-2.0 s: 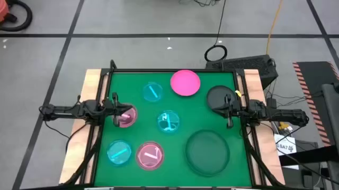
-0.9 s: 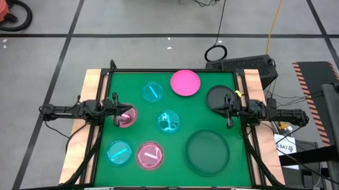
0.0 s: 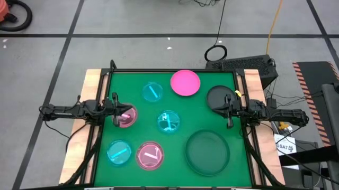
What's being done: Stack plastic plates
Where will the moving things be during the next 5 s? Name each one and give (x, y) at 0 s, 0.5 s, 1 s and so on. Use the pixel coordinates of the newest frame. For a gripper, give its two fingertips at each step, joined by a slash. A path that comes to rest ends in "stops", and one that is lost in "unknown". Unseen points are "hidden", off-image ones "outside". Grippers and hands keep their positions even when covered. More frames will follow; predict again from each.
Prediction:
robot's right gripper: (213, 110)/(213, 110) (213, 110)/(213, 110) (213, 110)/(213, 110) (213, 108)/(213, 108) (212, 110)/(212, 109) (216, 107)/(216, 107) (214, 102)/(214, 102) (211, 95)/(211, 95) (209, 92)/(209, 92) (205, 97)/(205, 97) (213, 104)/(213, 104)

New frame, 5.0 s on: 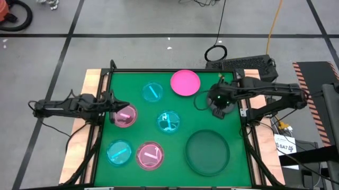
dark gray plate: (221, 99) (221, 99) (221, 99) (221, 99) (221, 100) (220, 99) (217, 100) (212, 104) (208, 111) (204, 121) (206, 135)
robot's left gripper: (130, 104)/(130, 104) (136, 99)/(136, 99) (145, 102)/(145, 102) (149, 101)/(149, 101) (150, 102)/(150, 102) (150, 101)/(150, 101) (148, 98)/(148, 98) (148, 99)/(148, 99) (147, 104)/(147, 104) (147, 106)/(147, 106) (146, 108)/(146, 108)
robot's right gripper: (213, 104)/(213, 104) (217, 111)/(217, 110) (215, 113)/(218, 109) (212, 113)/(214, 108) (212, 112)/(213, 109) (214, 109)/(214, 109) (212, 108)/(212, 108) (207, 116)/(207, 116) (208, 126)/(209, 126) (206, 137)/(206, 137) (215, 153)/(215, 153)

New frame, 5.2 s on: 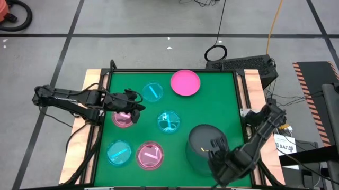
dark gray plate: (208, 141) (210, 144) (207, 150) stops
robot's right gripper: (218, 157)/(218, 156) (222, 156)/(222, 156) (218, 163)/(218, 163) (219, 164)/(218, 163) (217, 167)/(216, 165) (220, 171)/(219, 167) (211, 140)/(211, 138) (203, 107)/(202, 105) (191, 92)/(191, 90) (189, 97)/(188, 92) (188, 97)/(187, 92)

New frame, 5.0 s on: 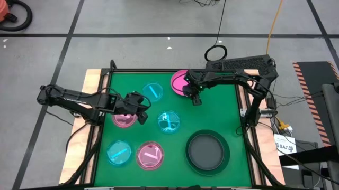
bright pink plate: (185, 83) (185, 82) (188, 82) (194, 92) (200, 113) (206, 125) (210, 135) (208, 141) (208, 147) (207, 150) (206, 152)
robot's left gripper: (149, 108)/(149, 108) (150, 109)/(150, 109) (150, 110)/(150, 110) (147, 117)/(147, 117) (145, 126)/(145, 126) (144, 132)/(144, 132) (142, 135)/(142, 135) (142, 136)/(142, 136) (141, 135)/(141, 136) (141, 133)/(141, 134) (141, 129)/(141, 130)
robot's right gripper: (188, 97)/(187, 92) (188, 94)/(188, 93) (189, 93)/(189, 93) (195, 106)/(195, 106) (201, 129)/(201, 129) (206, 142)/(206, 141) (215, 154)/(214, 154) (212, 158)/(212, 158) (211, 162)/(211, 162) (210, 169)/(210, 168) (211, 171)/(211, 168)

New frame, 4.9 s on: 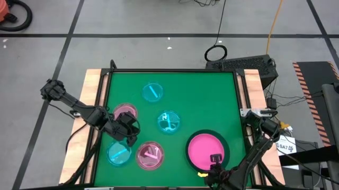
translucent blue plate: (168, 121) (168, 121) (168, 121) (168, 121) (168, 121) (168, 121) (168, 122) (169, 121) (181, 117) (189, 118) (193, 131)
robot's left gripper: (140, 131)/(141, 132) (145, 124)/(145, 125) (152, 127)/(152, 128) (157, 128)/(155, 132) (160, 127)/(158, 130) (160, 127)/(158, 131) (161, 128)/(160, 130) (163, 129)/(163, 129) (174, 126)/(174, 126) (181, 127)/(181, 127) (186, 142)/(186, 142)
robot's right gripper: (211, 170)/(210, 168) (213, 173)/(212, 167) (216, 170)/(216, 164) (217, 158)/(218, 153) (219, 151)/(220, 145) (217, 142)/(219, 137) (215, 140)/(217, 135) (214, 141)/(216, 136) (215, 141)/(216, 136) (219, 137)/(220, 134) (229, 120)/(229, 118)

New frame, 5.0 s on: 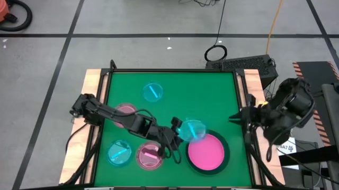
translucent blue plate: (192, 130) (206, 145) (208, 153) (208, 150) stops
robot's left gripper: (184, 141)/(184, 141) (197, 155)/(197, 156) (201, 162)/(201, 162) (200, 162)/(199, 166) (200, 156)/(199, 160) (201, 147)/(201, 151) (181, 136)/(183, 140) (168, 139)/(170, 144) (160, 151)/(162, 156) (143, 136)/(144, 137) (134, 137)/(136, 139)
robot's right gripper: (228, 121)/(229, 119) (230, 118)/(230, 116) (226, 119)/(227, 118) (225, 116)/(225, 115) (224, 117)/(225, 115) (226, 123)/(226, 121) (227, 123)/(227, 122) (227, 123)/(227, 122) (227, 126)/(228, 124) (225, 128)/(226, 126) (223, 121)/(224, 119)

